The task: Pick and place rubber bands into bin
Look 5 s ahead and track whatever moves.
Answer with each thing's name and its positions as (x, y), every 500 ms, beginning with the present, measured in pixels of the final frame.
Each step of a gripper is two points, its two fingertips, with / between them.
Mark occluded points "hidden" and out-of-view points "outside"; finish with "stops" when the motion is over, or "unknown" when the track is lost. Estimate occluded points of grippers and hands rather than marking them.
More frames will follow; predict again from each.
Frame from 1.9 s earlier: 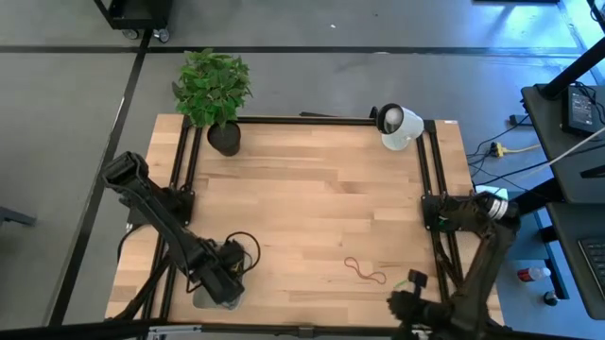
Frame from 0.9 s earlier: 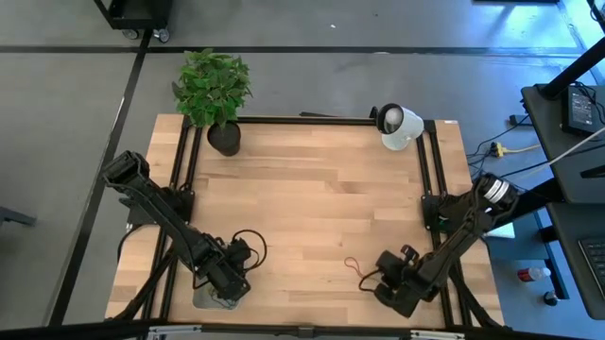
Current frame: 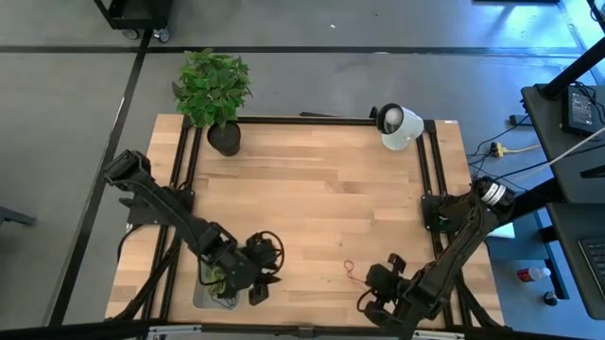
red rubber band: (359, 275) (335, 288) (323, 294) hidden hidden hidden hidden (230, 271) hidden hidden hidden
robot's left gripper: (279, 270)/(280, 280) (315, 269)/(314, 281) (326, 284)/(325, 295) (324, 294)/(324, 294) (280, 282)/(280, 283) (230, 279)/(230, 279) (219, 272)/(219, 272) (213, 266)/(217, 272) (243, 264)/(249, 273) (292, 291)/(292, 302) (296, 288)/(297, 299)
robot's right gripper: (367, 283)/(367, 283) (337, 289)/(337, 289) (328, 291)/(328, 291) (330, 294)/(330, 291) (342, 297)/(344, 285) (348, 301)/(350, 291) (348, 301)/(350, 291) (348, 301)/(350, 291) (352, 302)/(355, 293) (396, 280)/(404, 277) (409, 288)/(414, 285)

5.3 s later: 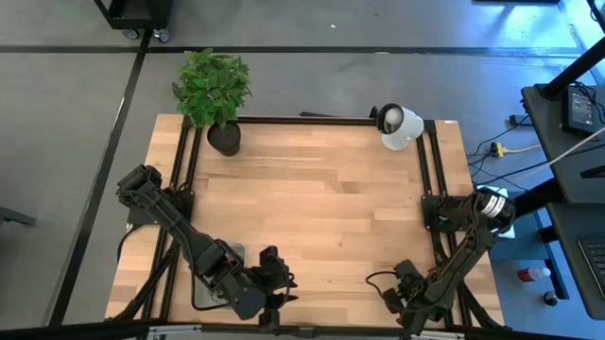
green rubber band: hidden (368, 297) (345, 296) (335, 294) (326, 290) (311, 279) hidden hidden hidden (221, 258) (221, 258)
robot's left gripper: (297, 287)/(298, 297) (306, 272)/(307, 283) (329, 274)/(330, 292) (334, 280)/(334, 298) (334, 287)/(334, 288) (286, 266)/(286, 266) (228, 259)/(228, 259) (219, 261)/(221, 263) (219, 264)/(223, 270) (261, 243)/(261, 243) (280, 204)/(280, 204)
robot's right gripper: (406, 285)/(409, 284) (380, 291)/(380, 291) (347, 286)/(347, 286) (332, 289)/(332, 289) (333, 291)/(334, 288) (339, 292)/(342, 283) (335, 293)/(339, 285) (332, 289)/(336, 282) (334, 287)/(338, 279) (337, 279)/(338, 277) (330, 258)/(330, 258)

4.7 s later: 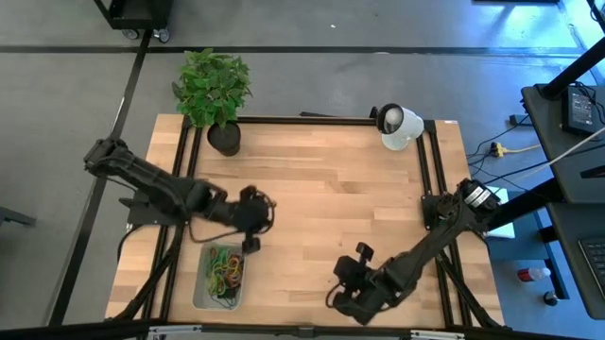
robot's left gripper: (273, 226)/(273, 226) (271, 193)/(271, 193) (248, 186)/(248, 186) (238, 188)/(238, 188) stops
robot's right gripper: (335, 273)/(335, 272) (326, 246)/(326, 246) (313, 221)/(313, 220) (309, 210)/(309, 210) (306, 210)/(306, 210) (322, 214)/(322, 214) (353, 217)/(353, 217) (369, 206)/(369, 206) (375, 200)/(375, 200) stops

